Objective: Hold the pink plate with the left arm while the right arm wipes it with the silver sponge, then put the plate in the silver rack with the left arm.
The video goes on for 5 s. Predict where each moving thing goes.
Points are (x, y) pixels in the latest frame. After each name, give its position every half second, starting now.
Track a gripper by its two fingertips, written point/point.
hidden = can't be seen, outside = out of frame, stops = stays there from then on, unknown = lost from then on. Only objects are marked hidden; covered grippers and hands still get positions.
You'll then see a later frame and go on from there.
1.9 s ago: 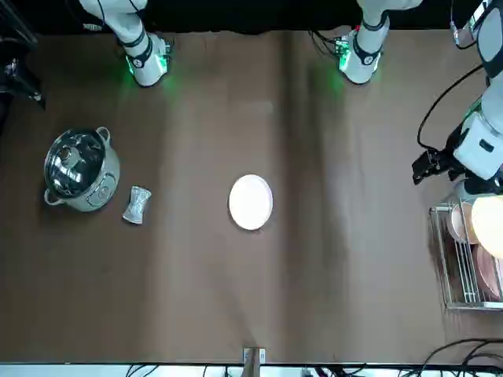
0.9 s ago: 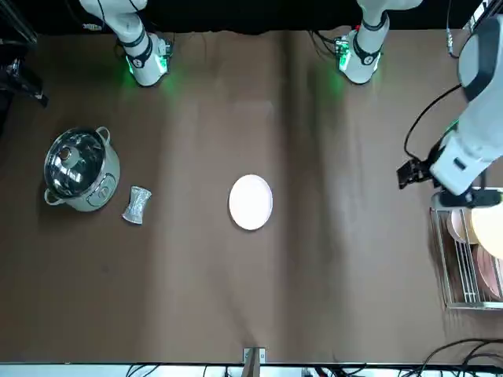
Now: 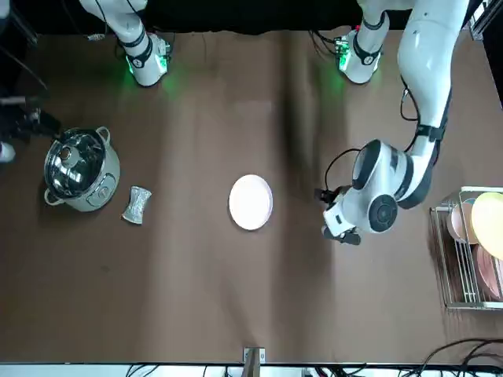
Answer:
silver sponge: (137, 205) (137, 205) (137, 205) (137, 205) (137, 205) (137, 205) (137, 205) (137, 205) (137, 205) (144, 210) (171, 211)
left gripper: (64, 141)/(62, 134) (85, 163)/(84, 158) (104, 191)/(104, 186) (115, 210)/(114, 205) (130, 220)/(128, 215) (135, 215)/(135, 207) (138, 216)/(140, 207) (139, 215)/(141, 206) (138, 210)/(140, 205) (145, 213)/(147, 209) (172, 215)/(173, 211)
right gripper: (316, 198)/(316, 191) (286, 204)/(287, 198) (268, 209)/(269, 203) (265, 210)/(266, 203) (265, 208)/(266, 200) (265, 205)/(265, 198) (265, 202)/(265, 198) stops

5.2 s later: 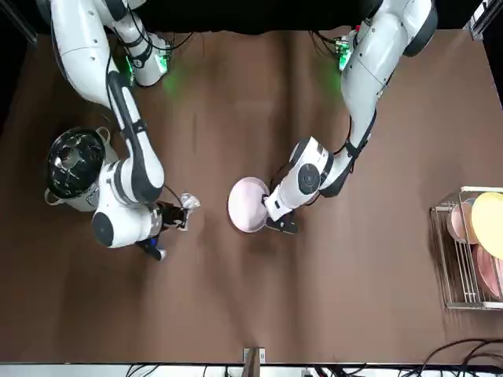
silver sponge: (186, 210) (215, 198) (238, 197) (244, 197) (248, 202) (255, 200) (253, 198) (245, 202) (248, 212) (254, 208) (256, 199)
left gripper: (186, 214)/(186, 210) (215, 203)/(216, 199) (241, 200)/(241, 196) (249, 200)/(249, 196) (253, 205)/(253, 201) (261, 203)/(261, 199) (258, 201)/(258, 197) (248, 206)/(248, 202) (250, 216)/(250, 212) (256, 211)/(257, 207) (257, 202)/(258, 198)

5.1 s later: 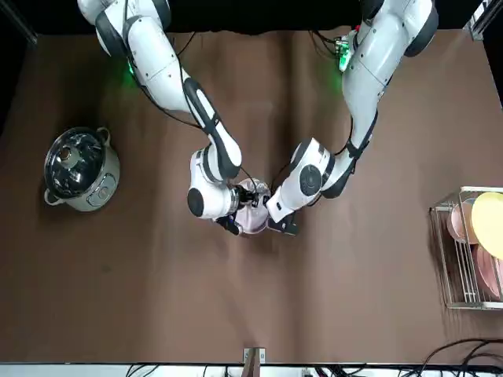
pink plate: (251, 206) (251, 206) (251, 206) (251, 206) (251, 206) (251, 206) (251, 206) (251, 208) (269, 205) (310, 210) (374, 220)
silver sponge: (256, 196) (250, 197) (252, 200) (254, 204) (257, 202) (250, 197) (222, 192) (179, 194) (154, 195) (145, 195) (146, 199)
left gripper: (258, 200)/(259, 196) (251, 200)/(252, 196) (253, 204)/(254, 200) (256, 207)/(257, 203) (259, 206)/(259, 202) (251, 201)/(252, 197) (223, 197)/(224, 193) (180, 199)/(181, 195) (156, 201)/(157, 197) (146, 202)/(148, 198) (144, 207)/(150, 203)
right gripper: (264, 201)/(264, 197) (264, 201)/(264, 197) (264, 201)/(264, 197) (264, 201)/(264, 197) (264, 201)/(264, 197) (264, 201)/(264, 197) (264, 202)/(264, 198) (265, 203)/(265, 199) (284, 201)/(284, 197) (328, 207)/(328, 203) (397, 216)/(397, 212)

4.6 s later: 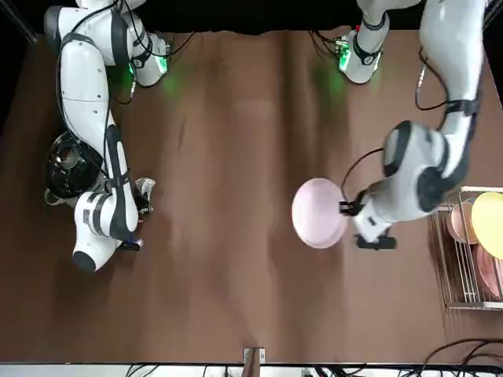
pink plate: (320, 213) (388, 222) (446, 213) (488, 212) (501, 216) (501, 217) (501, 216) (501, 216) (501, 218) (497, 226) (495, 225)
left gripper: (145, 202)/(146, 198) (144, 208)/(151, 204) (114, 194)/(116, 189) (86, 179)/(85, 173) (69, 152)/(67, 146) (59, 130)/(57, 123) (51, 137)/(50, 130) (48, 141)/(48, 135) (51, 140)/(51, 134) (56, 141)/(55, 134) (57, 141)/(56, 135)
right gripper: (340, 209)/(340, 205) (411, 218)/(411, 214) outside outside outside outside outside outside outside outside outside

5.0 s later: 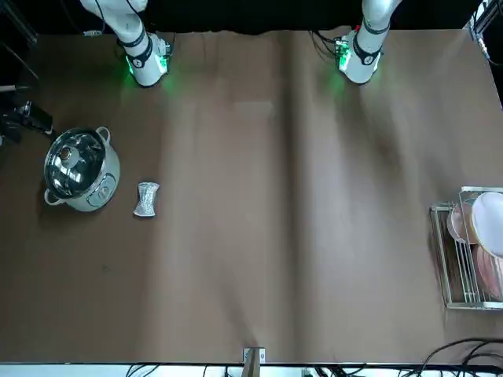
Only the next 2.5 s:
right gripper: outside outside (427, 209)/(426, 201) (418, 183)/(417, 175) (419, 174)/(417, 167) (414, 170)/(412, 162)

